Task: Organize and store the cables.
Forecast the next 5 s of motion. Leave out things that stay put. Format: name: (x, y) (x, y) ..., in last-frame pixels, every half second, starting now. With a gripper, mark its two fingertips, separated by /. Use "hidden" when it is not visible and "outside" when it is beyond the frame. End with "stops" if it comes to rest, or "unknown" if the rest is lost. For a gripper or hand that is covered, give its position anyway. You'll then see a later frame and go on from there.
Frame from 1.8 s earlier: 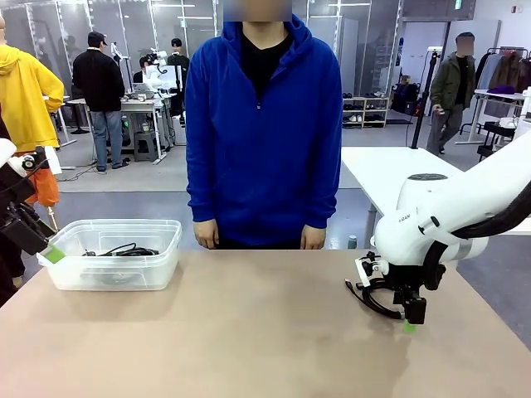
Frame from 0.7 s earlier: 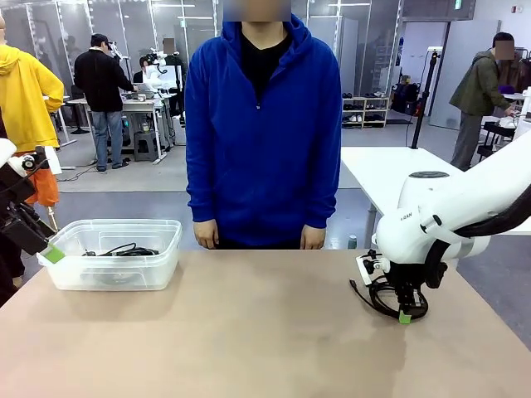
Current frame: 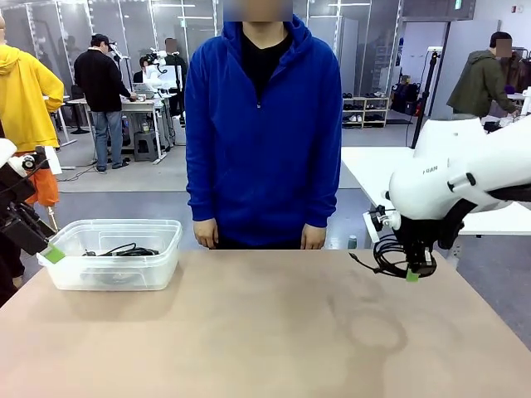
coiled black cable: (402, 256) (382, 250) (324, 243) (284, 264) (261, 290) (259, 304) stops
robot's left gripper: (58, 259)/(51, 236) (58, 259)/(51, 236) (58, 259)/(51, 236) (58, 259)/(51, 236) (58, 259)/(51, 236) (58, 259)/(51, 236) (58, 259)/(51, 236) (58, 258)/(52, 235) (126, 275)/(127, 240) (185, 307)/(189, 269) (219, 311)/(221, 277)
robot's right gripper: (411, 278)/(412, 281) (392, 269)/(393, 272) (327, 259)/(328, 263) (278, 280)/(277, 284) (261, 312)/(261, 316) (262, 309)/(261, 331) (264, 299)/(262, 325) (275, 280)/(271, 308) (314, 270)/(309, 298) (383, 272)/(374, 298) (441, 259)/(433, 285)

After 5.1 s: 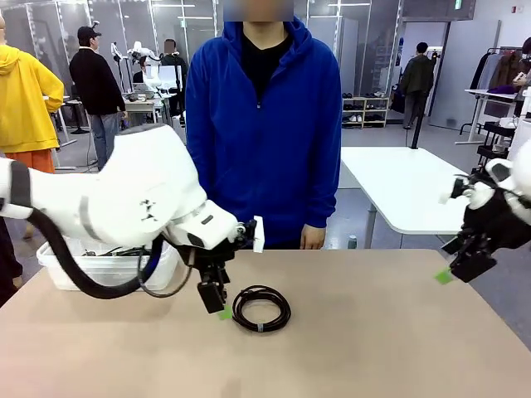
coiled black cable: (260, 308) (260, 308) (260, 308) (260, 308) (260, 308) (260, 308) (260, 309) (260, 312) (254, 311) (250, 274) (250, 270)
robot's left gripper: (227, 315)/(228, 281) (239, 318)/(237, 287) (240, 320)/(239, 288) (249, 332)/(254, 299) (261, 340)/(264, 310) (261, 346)/(260, 316) (261, 340)/(260, 327) (260, 334)/(260, 330) (258, 330)/(258, 327) (252, 293)/(252, 290) (252, 288)/(253, 284)
robot's right gripper: (447, 253)/(440, 279) (454, 245)/(451, 273) stops

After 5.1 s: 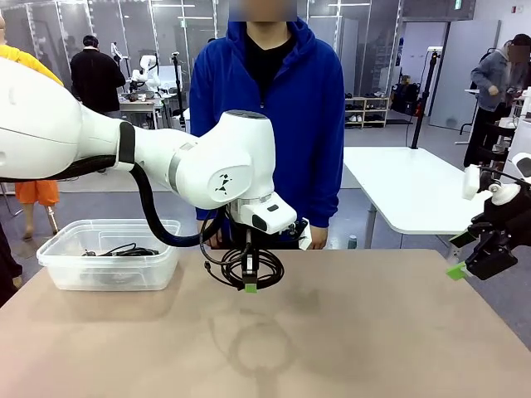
coiled black cable: (251, 269) (244, 259) (209, 229) (157, 205) (119, 203) (116, 223) (122, 240) (124, 246) (125, 249) stops
robot's left gripper: (252, 288)/(252, 284) (251, 286)/(251, 283) (204, 245)/(206, 242) (139, 219)/(141, 216) (105, 220)/(107, 217) (112, 237)/(113, 234) (119, 257)/(120, 254) (115, 255)/(122, 242) (112, 248)/(120, 232) (110, 245)/(118, 229) (110, 244)/(118, 228)

